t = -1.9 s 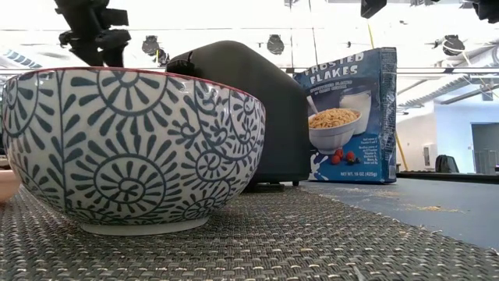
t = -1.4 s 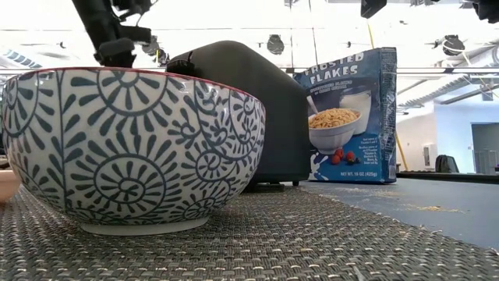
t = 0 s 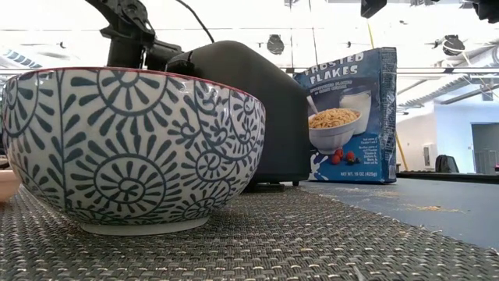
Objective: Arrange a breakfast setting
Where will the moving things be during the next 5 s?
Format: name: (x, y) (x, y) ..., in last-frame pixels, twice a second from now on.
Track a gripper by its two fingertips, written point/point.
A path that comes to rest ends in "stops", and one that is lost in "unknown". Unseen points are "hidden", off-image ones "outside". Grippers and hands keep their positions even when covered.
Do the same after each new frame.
red round fruit: hidden hidden hidden hidden hidden hidden hidden (104, 69) (69, 72) (31, 96) (16, 117)
robot's left gripper: (118, 141)/(110, 146) (117, 149)/(108, 155) (118, 159)/(109, 165) (117, 160)/(111, 165) (102, 156)/(94, 160) (107, 139)/(104, 141) (105, 97)/(115, 90) (106, 75)/(120, 58) (79, 71)/(94, 47) (29, 100)/(50, 79) (34, 119)/(63, 104)

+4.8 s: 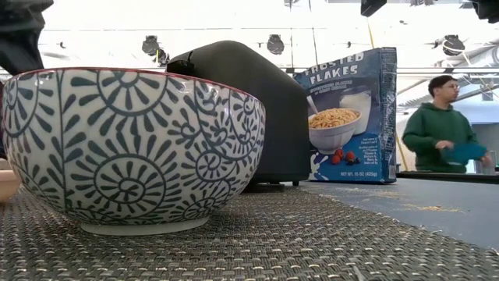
robot's left gripper: (22, 117)/(50, 102) (36, 126)/(66, 114) (43, 150)/(75, 140) (45, 150)/(75, 143) (44, 151)/(74, 144) (44, 153)/(75, 145) (37, 157)/(75, 147) (38, 155)/(73, 149) (41, 154)/(72, 148) (49, 152)/(77, 143) (52, 159)/(79, 151)

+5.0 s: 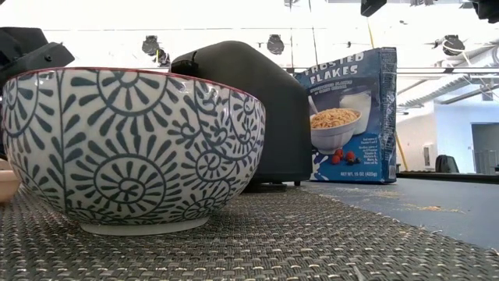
robot's left gripper: (52, 159)/(79, 151) (49, 161)/(79, 153) (49, 161)/(78, 154) (49, 161)/(78, 154) (49, 161)/(78, 154) (46, 164)/(77, 156) (39, 169)/(80, 159) (36, 158)/(78, 145) (46, 113)/(78, 86) (84, 70)/(110, 34) (119, 82)/(147, 62)

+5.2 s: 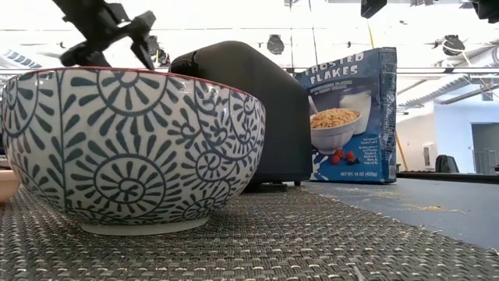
spoon with orange handle: hidden hidden hidden hidden hidden hidden hidden hidden hidden (165, 56) (194, 35)
robot's left gripper: (128, 86)/(156, 74) (146, 95)/(172, 86) (158, 120)/(183, 114) (161, 122)/(182, 118) (167, 121)/(176, 119) (169, 121)/(174, 120) (171, 120)/(173, 119) (180, 116)/(181, 115) (176, 89)/(177, 88) (173, 56)/(173, 55) (187, 22)/(188, 21)

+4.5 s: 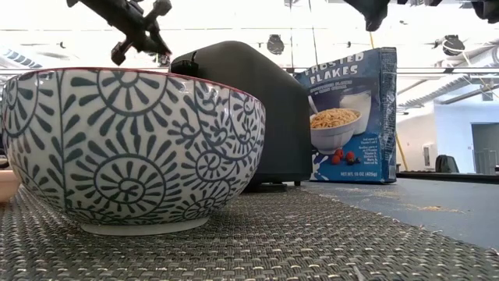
spoon with orange handle: (165, 56) (194, 35) (224, 14) hidden hidden hidden hidden hidden hidden hidden hidden
robot's left gripper: (173, 56)/(173, 55) (187, 22)/(188, 21) outside outside outside outside outside outside outside outside outside
robot's right gripper: outside outside outside/(300, 2) outside/(295, 19) outside/(277, 6) outside outside outside/(277, 3) outside outside outside

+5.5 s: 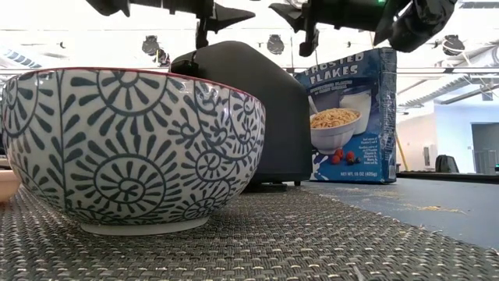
spoon with orange handle: hidden hidden (311, 4) (338, 3) (362, 27) (389, 46) (416, 87) (415, 175) (401, 202) (347, 233) (340, 233)
robot's left gripper: (255, 11)/outside (256, 29)/(261, 14) (258, 27)/(262, 11) (259, 26)/(262, 10) (259, 26)/(262, 10) (258, 28)/(262, 13) (256, 37)/(260, 23) stops
robot's right gripper: outside outside/(290, 5) (315, 0)/(315, 12) (325, 4)/(326, 19) (334, 45)/(339, 63) (344, 98)/(354, 118) (343, 121)/(354, 146) (317, 149)/(327, 171) (309, 150)/(319, 173) (315, 156)/(324, 179) (299, 155)/(309, 177)

